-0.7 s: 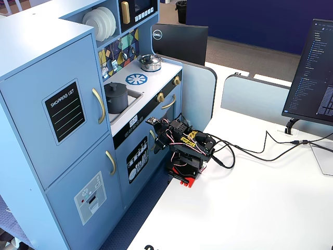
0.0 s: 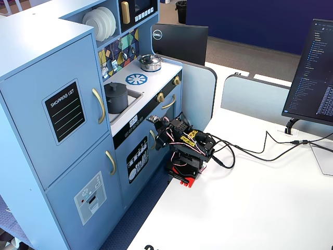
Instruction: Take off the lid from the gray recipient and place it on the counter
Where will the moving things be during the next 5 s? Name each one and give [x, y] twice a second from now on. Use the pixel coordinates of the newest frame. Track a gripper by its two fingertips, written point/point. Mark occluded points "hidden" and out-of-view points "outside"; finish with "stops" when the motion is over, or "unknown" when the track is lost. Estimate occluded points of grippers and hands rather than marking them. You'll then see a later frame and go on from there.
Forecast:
gray pot lid: [114, 89] [114, 89] [114, 89] [114, 89] [114, 89] [114, 89] [114, 88] [117, 84] [128, 82] [140, 80] [146, 81]
black robot gripper: [156, 151]/[156, 149] [139, 125]/[144, 121] [122, 98]/[131, 92] [116, 93]/[124, 85] [112, 93]/[117, 84] [108, 92]/[111, 84] [109, 88]/[111, 84] [113, 83]/[115, 80] [124, 80]/[127, 78] [136, 78]/[139, 76] [143, 79]/[146, 77]

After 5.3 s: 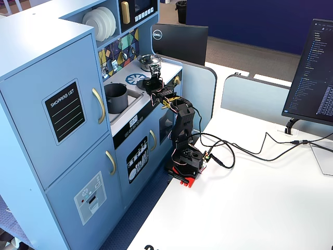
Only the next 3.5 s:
black robot gripper: [143, 82]/[146, 80] [142, 83]/[146, 81] [135, 86]/[146, 81] [137, 77]/[151, 73] [150, 93]/[158, 89] [156, 117]/[159, 113] [153, 135]/[155, 132] [150, 153]/[151, 151]

